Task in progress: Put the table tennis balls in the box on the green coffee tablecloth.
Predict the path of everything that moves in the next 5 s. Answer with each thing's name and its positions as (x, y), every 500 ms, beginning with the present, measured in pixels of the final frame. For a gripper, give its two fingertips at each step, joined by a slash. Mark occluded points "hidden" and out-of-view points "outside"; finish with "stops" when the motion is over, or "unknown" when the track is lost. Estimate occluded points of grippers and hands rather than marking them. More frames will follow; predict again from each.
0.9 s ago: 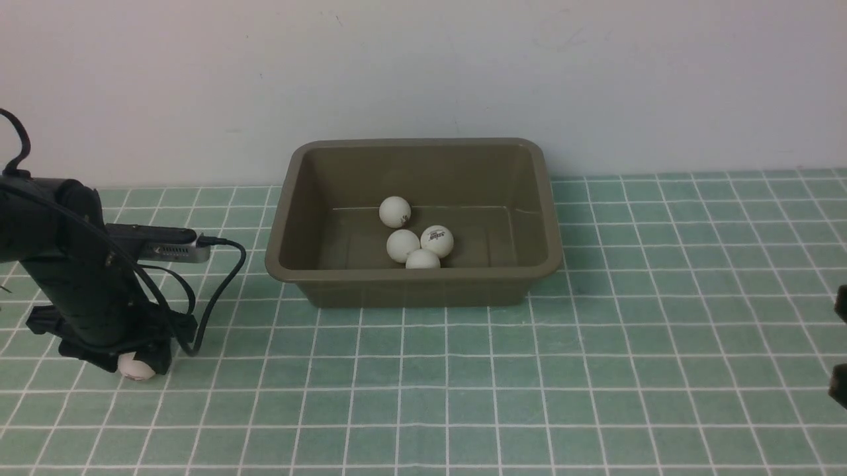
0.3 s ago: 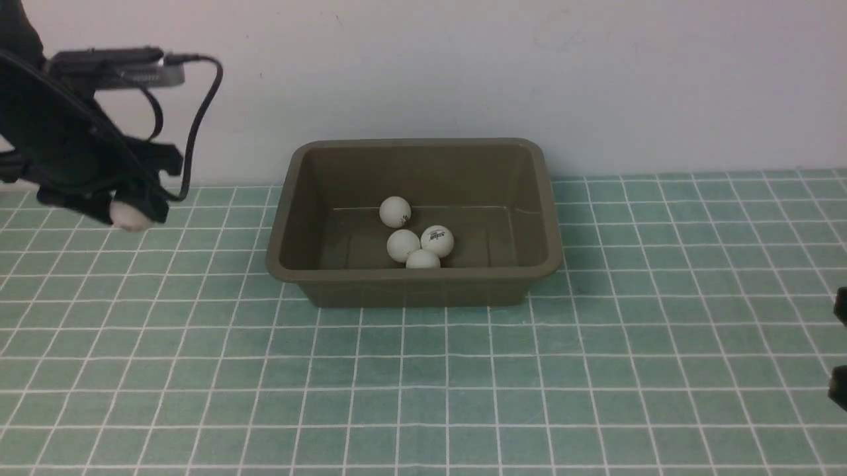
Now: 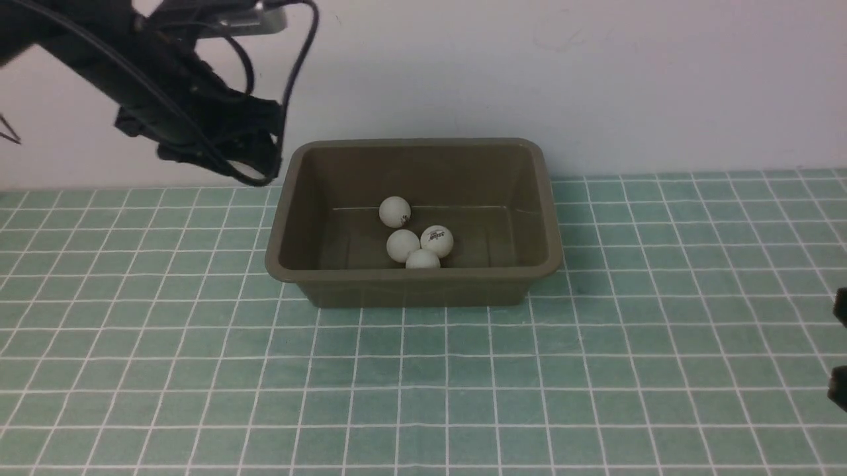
white table tennis ball: (246, 163) (323, 206) (364, 240) (378, 262) stops
left gripper: (230, 172)/(270, 171) (306, 210)/(343, 207) (317, 209)/(350, 210) (286, 183)/(314, 185) (265, 159)/(283, 153) outside outside outside outside outside outside

